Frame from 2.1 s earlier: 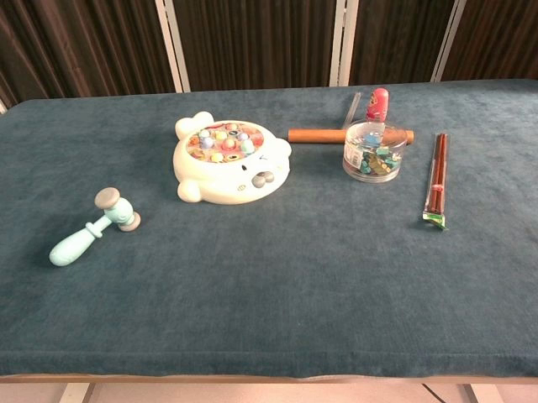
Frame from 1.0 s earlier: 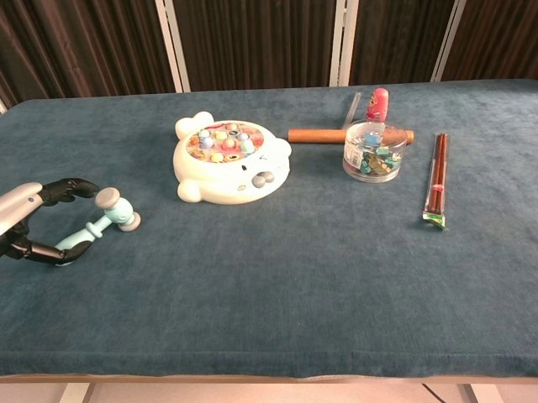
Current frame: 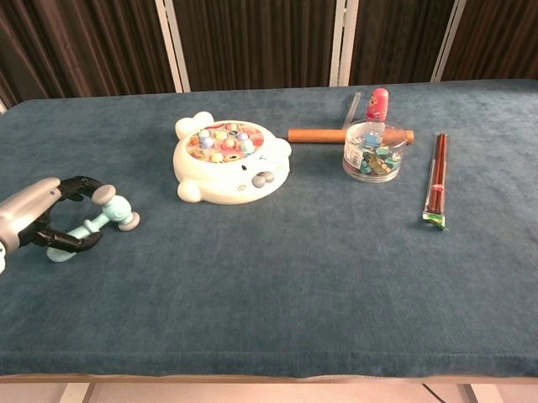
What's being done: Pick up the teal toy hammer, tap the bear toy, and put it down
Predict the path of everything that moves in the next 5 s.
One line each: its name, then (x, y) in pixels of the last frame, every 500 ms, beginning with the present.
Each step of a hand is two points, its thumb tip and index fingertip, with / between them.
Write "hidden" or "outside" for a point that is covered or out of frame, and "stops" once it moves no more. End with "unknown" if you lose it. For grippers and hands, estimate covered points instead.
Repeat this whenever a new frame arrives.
teal toy hammer: (97, 222) (98, 223) (98, 223) (101, 218) (96, 223) (94, 223) (92, 221) (91, 208) (86, 186) (94, 159) (130, 122)
left robot hand: (101, 233)/(107, 189) (99, 237)/(102, 204) (100, 237)/(100, 214) (94, 230)/(104, 213) (97, 234)/(101, 216) (96, 232)/(100, 214) (94, 228)/(98, 211) (93, 215)/(97, 197) (89, 194)/(95, 174) (97, 165)/(101, 148) (132, 127)/(135, 113)

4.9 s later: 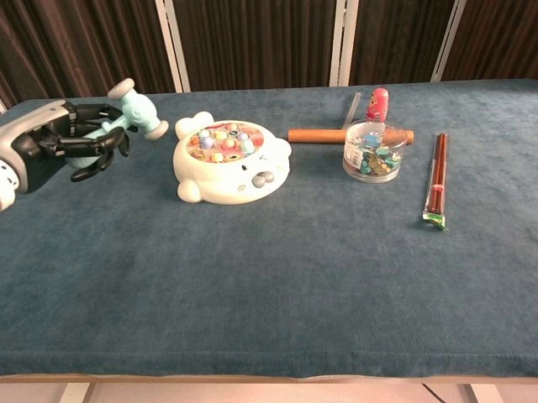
teal toy hammer: (118, 125) (177, 111) (186, 124) (191, 120) (204, 127) (210, 129) (197, 120) (170, 178) (156, 214) (156, 204) (151, 208)
left robot hand: (120, 130)/(123, 116) (182, 115)/(183, 102) (192, 127)/(192, 118) (196, 123)/(196, 114) (210, 130)/(209, 119) (216, 133)/(214, 122) (207, 125)/(205, 114) (175, 186)/(175, 170) (164, 224)/(162, 206) (159, 213)/(158, 196) (153, 219)/(156, 198)

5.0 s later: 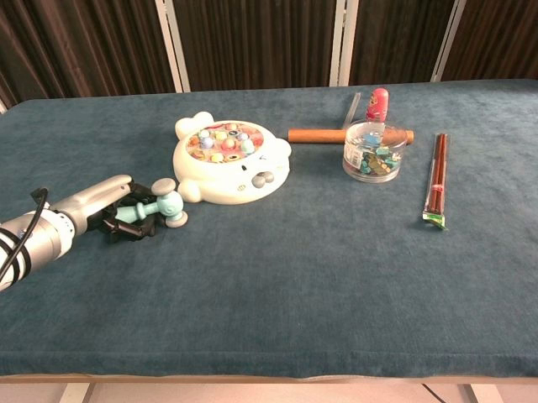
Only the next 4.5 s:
left robot hand: (153, 219)/(156, 198) (151, 222)/(156, 200) (154, 223)/(154, 200) (149, 223)/(148, 199) (143, 224)/(140, 198) (144, 226)/(140, 198) (142, 224)/(150, 175) (138, 221)/(148, 170) (122, 221)/(137, 166) (66, 221)/(95, 151)

